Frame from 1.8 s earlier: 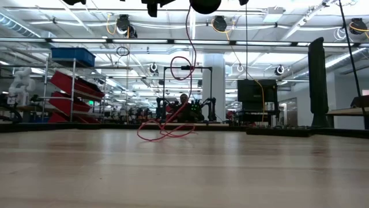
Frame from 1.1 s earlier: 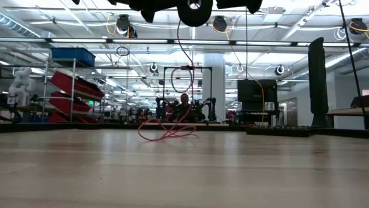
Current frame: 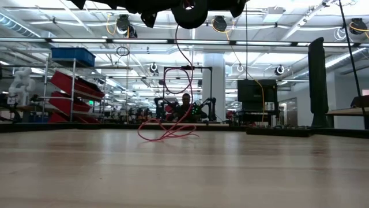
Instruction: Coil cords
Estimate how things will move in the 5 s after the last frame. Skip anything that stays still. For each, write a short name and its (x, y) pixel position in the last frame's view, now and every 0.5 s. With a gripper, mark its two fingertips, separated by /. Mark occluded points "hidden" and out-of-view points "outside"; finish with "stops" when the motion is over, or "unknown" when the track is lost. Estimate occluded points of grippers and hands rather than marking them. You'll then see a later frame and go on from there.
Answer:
red cord: (175, 100) (177, 94) (180, 88) (183, 84) (183, 89) (183, 89) (183, 88) (183, 87) (184, 89) (184, 90) (184, 92)
robot's left gripper: (179, 4)/(179, 3) (177, 0)/outside (160, 4)/outside (182, 19)/(183, 11) (184, 43)/(187, 38) (164, 36)/(168, 31) outside (193, 40)/(196, 37) (190, 48)/(193, 48) (191, 55)/(193, 56) (190, 62)/(192, 63)
robot's right gripper: (198, 5)/(198, 7) (198, 9)/(198, 9) outside outside outside outside outside outside stops

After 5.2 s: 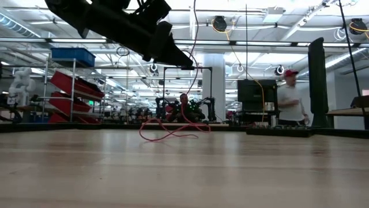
red cord: (183, 92) (183, 92) (181, 95) (176, 93) (178, 94) (176, 90) (154, 86) (134, 84) (138, 91) (151, 98) (153, 99)
black spool: hidden hidden hidden hidden (191, 7) (195, 10) (195, 5) (194, 0) hidden hidden (206, 0)
robot's left gripper: (188, 64)/(191, 64) (190, 65)/(190, 65) (194, 42)/(194, 42) (197, 36)/(197, 36) outside outside outside outside (178, 6)/(178, 6) (198, 14)/(198, 13) (182, 10)/(186, 6)
robot's right gripper: outside outside outside outside outside (204, 7)/(204, 7) (203, 10)/(203, 10) outside outside outside outside

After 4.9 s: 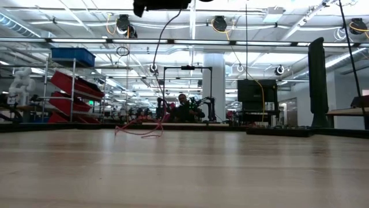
red cord: (152, 99) (159, 96) (159, 96) (159, 96) (159, 96) (159, 97) (170, 97) (172, 100) (175, 97) (201, 96) (199, 94)
black spool: (206, 0) (206, 0) (206, 0) (206, 0) (206, 0) hidden (195, 0) (195, 3) (196, 7) (201, 19) (201, 16)
robot's left gripper: (188, 6)/(191, 2) outside (167, 26)/(171, 26) (169, 46)/(175, 48) (170, 46)/(174, 47) (172, 49)/(172, 49) (194, 41)/(194, 41) (197, 46)/(197, 46) (204, 35)/(204, 35) outside outside
robot's right gripper: outside outside outside outside outside outside outside outside outside (208, 14)/(208, 14) (206, 16)/(206, 16)

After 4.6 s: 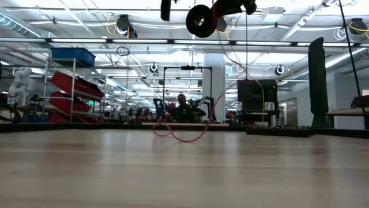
red cord: (208, 96) (197, 94) (187, 92) (182, 91) (193, 93) (197, 89) (199, 87) (199, 88) stops
black spool: (202, 21) (201, 14) (201, 7) (200, 1) (201, 0) (202, 0) (202, 0) (203, 0) (203, 0) (205, 0) (206, 0)
robot's left gripper: outside outside (158, 4)/(158, 4) outside (181, 6)/(182, 3) outside outside (179, 36)/(185, 29) (185, 47)/(194, 40) (191, 43)/(198, 37) (193, 46)/(193, 46)
robot's right gripper: (208, 16)/(208, 16) (205, 14)/(205, 14) outside outside outside outside outside outside outside outside outside

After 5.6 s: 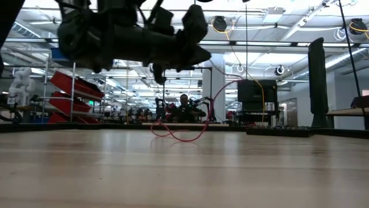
red cord: (206, 94) (221, 90) (216, 90) (210, 90) (203, 91) (193, 95) (183, 98) (198, 104) (200, 104) (196, 105) (199, 104)
black spool: (205, 0) (210, 4) (210, 10) (210, 17) (210, 20) (209, 19) (208, 19) (208, 18) (205, 15) stops
robot's left gripper: (209, 55)/(209, 55) (236, 33)/(236, 33) (239, 27)/(239, 27) outside outside outside (217, 0)/outside outside outside (191, 8)/(193, 5) (196, 6)/(198, 2)
robot's right gripper: outside (207, 0)/(207, 0) (209, 5)/(209, 5) (212, 12)/(212, 12) (213, 15)/(213, 15) (211, 10)/(211, 10) (211, 10)/(211, 10) (210, 10)/(210, 10) (207, 6)/(207, 6) (206, 4)/(206, 4) (206, 1)/(206, 1)

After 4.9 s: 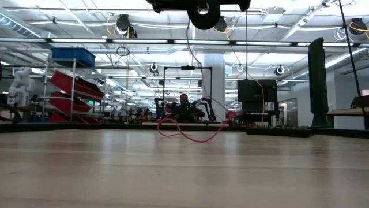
red cord: (199, 104) (197, 104) (195, 105) (194, 105) (196, 103) (196, 103) (195, 103) (195, 99) (197, 92) stops
black spool: (204, 13) (203, 13) (202, 14) (202, 13) (202, 8) (201, 9) (201, 10) (202, 7) (205, 1) stops
robot's left gripper: (196, 8)/(197, 3) (197, 4)/(197, 3) (196, 7)/(196, 7) (194, 3)/(194, 3) outside outside outside outside (168, 18)/(171, 12) (187, 32)/(191, 27) (188, 31)/(194, 25)
robot's right gripper: (206, 2)/(206, 2) (206, 2)/(206, 2) outside outside outside/(214, 0) (210, 6)/(209, 7) (209, 6)/(209, 6) (211, 5)/(211, 5) outside outside outside

